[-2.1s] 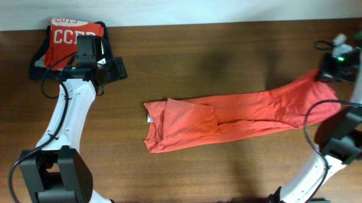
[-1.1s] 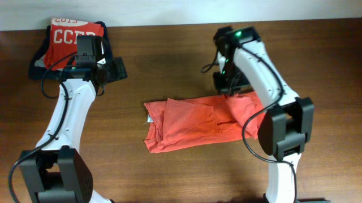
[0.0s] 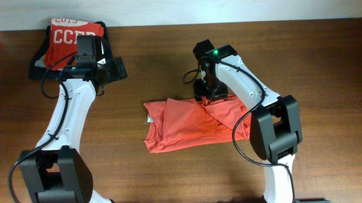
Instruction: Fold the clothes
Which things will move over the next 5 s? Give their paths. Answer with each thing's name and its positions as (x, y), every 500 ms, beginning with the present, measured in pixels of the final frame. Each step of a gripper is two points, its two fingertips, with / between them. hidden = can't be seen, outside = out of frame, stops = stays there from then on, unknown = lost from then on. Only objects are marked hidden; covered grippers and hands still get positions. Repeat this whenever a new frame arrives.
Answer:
robot's right gripper: (197, 101)/(213, 99) (224, 94)/(232, 94) (239, 103)/(239, 103) (241, 104)/(241, 104) (227, 116)/(227, 116) (213, 122)/(213, 122) (228, 102)/(228, 102) (230, 111)/(230, 111) (214, 125)/(214, 125) (225, 109)/(227, 109) (260, 98)/(277, 101)

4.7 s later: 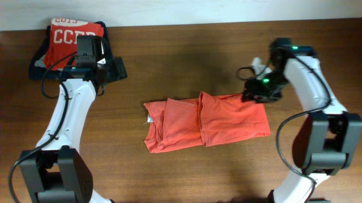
plain red shirt: (206, 121) (206, 121) (207, 120) (209, 119) (219, 117) (251, 108) (247, 107) (229, 112) (224, 113) (220, 114) (218, 113)
robot's right gripper: (242, 101)/(254, 102) (262, 102)/(276, 104) (255, 111)/(267, 113) (258, 112)/(259, 112) (271, 100)/(271, 100) (304, 89)/(304, 89) (280, 80)/(280, 80) (235, 87)/(235, 87) (213, 96)/(213, 96) (200, 110)/(202, 109) (191, 108)/(202, 106)

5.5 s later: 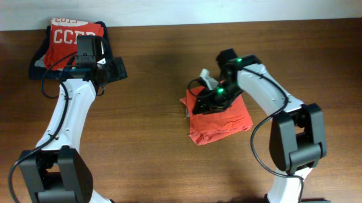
plain red shirt: (217, 112) (217, 112) (217, 112) (217, 112) (217, 112) (217, 112) (217, 112) (217, 112) (217, 112) (217, 112) (211, 107)
robot's left gripper: (92, 76)/(119, 69) (92, 76)/(119, 69) (92, 76)/(119, 69) (92, 76)/(119, 69) (92, 76)/(119, 69) (91, 68)/(118, 60) (120, 62)/(144, 59) (175, 91)/(196, 97) (179, 98)/(200, 106) (186, 104)/(194, 107) (189, 101)/(190, 102)
robot's right gripper: (195, 113)/(203, 113) (199, 120)/(206, 119) (202, 131)/(209, 130) (193, 94)/(200, 92) (188, 103)/(195, 102) (212, 71)/(221, 72) (290, 79)/(312, 93) (307, 83)/(329, 100) stops

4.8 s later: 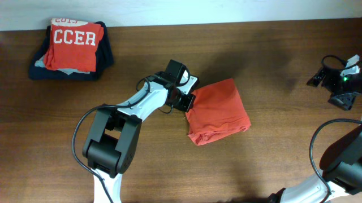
plain red shirt: (217, 112) (203, 99) (195, 87) (187, 75) (177, 65) (147, 45) (117, 30) (100, 32) (84, 34) (74, 35) (75, 33)
robot's left gripper: (190, 105)/(191, 105) (184, 82)/(185, 82) (179, 70)/(181, 71) (173, 53)/(174, 54) (169, 51)/(170, 52) (137, 31)/(138, 31) (93, 12)/(94, 11) (61, 20)/(62, 19) (55, 42)/(56, 40) (37, 63)/(49, 45) (33, 48)/(45, 31)

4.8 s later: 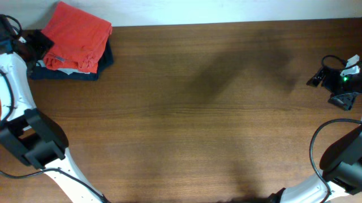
robot's left gripper: (35, 64)/(51, 44) (31, 11)/(32, 10) (61, 43)/(61, 43) (53, 37)/(53, 37) (75, 29)/(75, 29) (87, 48)/(87, 48) (90, 53)/(90, 53) (80, 17)/(80, 17) (80, 27)/(81, 27) (79, 23)/(81, 22) outside

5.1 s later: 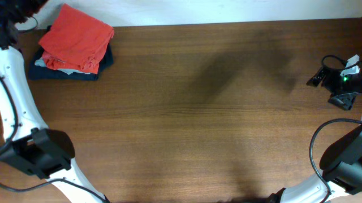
robot's left gripper: outside (51, 3)/outside stops
robot's right gripper: (307, 83)/(329, 100) (307, 83)/(329, 100) (307, 83)/(329, 100) (290, 64)/(320, 73) (284, 130)/(328, 113) (288, 164)/(332, 156) (269, 118)/(305, 114) (260, 119)/(291, 115) (256, 121)/(287, 118) (254, 123)/(284, 120) (254, 123)/(284, 120)

